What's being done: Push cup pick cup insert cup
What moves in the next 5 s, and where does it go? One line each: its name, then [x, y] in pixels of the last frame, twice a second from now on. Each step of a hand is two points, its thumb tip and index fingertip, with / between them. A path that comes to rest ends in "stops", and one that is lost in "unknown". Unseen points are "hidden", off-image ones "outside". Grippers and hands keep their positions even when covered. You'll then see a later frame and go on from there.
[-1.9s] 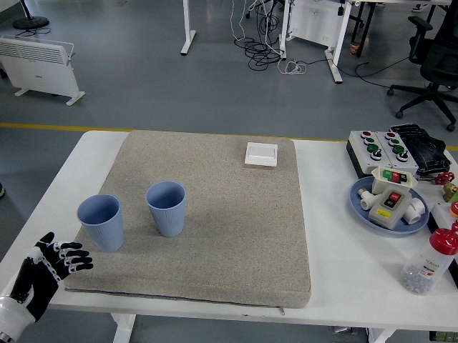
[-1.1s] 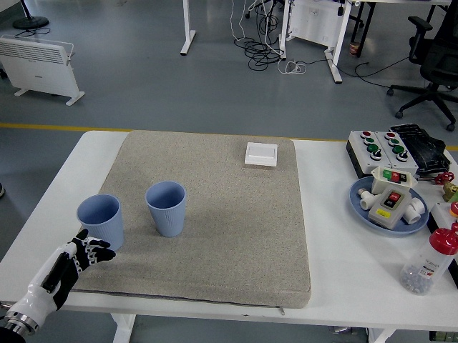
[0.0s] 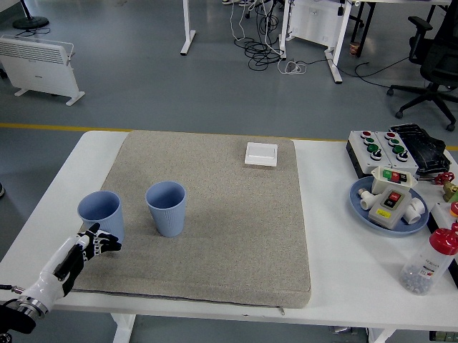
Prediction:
blue ribbed cup: [103, 219] [104, 212] [106, 205] [107, 198] [109, 193] [111, 188] [113, 183] [114, 180] stops
black and white robot hand: [98, 225]/[117, 239] [101, 218]/[119, 232] [103, 210]/[119, 224] [106, 204]/[120, 217] [109, 197]/[122, 211] [111, 190]/[124, 205] [115, 185]/[127, 199] [117, 180]/[129, 194] [112, 178]/[124, 192] [107, 150]/[122, 164] [162, 157]/[166, 150]

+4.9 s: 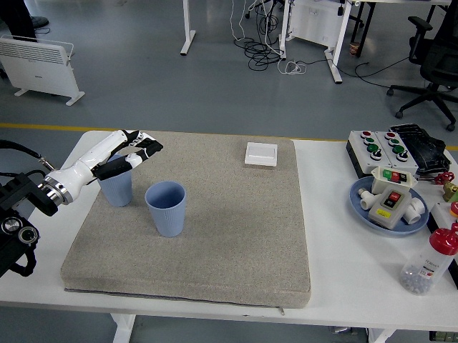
blue ribbed cup: [167, 208] [167, 208] [167, 208] [165, 208] [166, 198] [159, 174] [125, 130] [114, 136] [105, 140] [103, 144] [107, 157]
black and white robot hand: [157, 147]/[162, 147] [181, 195]/[182, 161] [188, 222]/[190, 173] [176, 225]/[186, 182] [170, 214]/[183, 175] [164, 190]/[175, 150] [132, 145]/[140, 104] [122, 150]/[128, 111] [114, 153]/[118, 114] [112, 156]/[114, 118] [114, 155]/[113, 117]

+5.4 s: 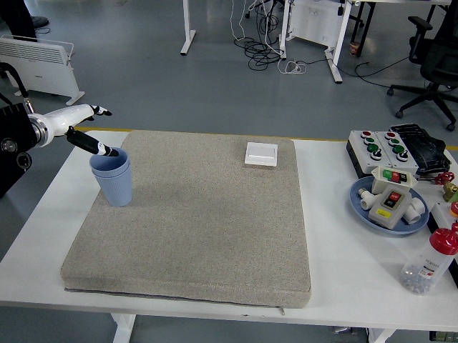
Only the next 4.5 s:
black and white robot hand: [117, 154]/[111, 114] [121, 131]/[107, 84] [81, 75]/[80, 50] [11, 68]/[31, 73] [0, 140]/[11, 132] [0, 172]/[25, 161] [1, 176]/[27, 169] [4, 180]/[33, 173] stops

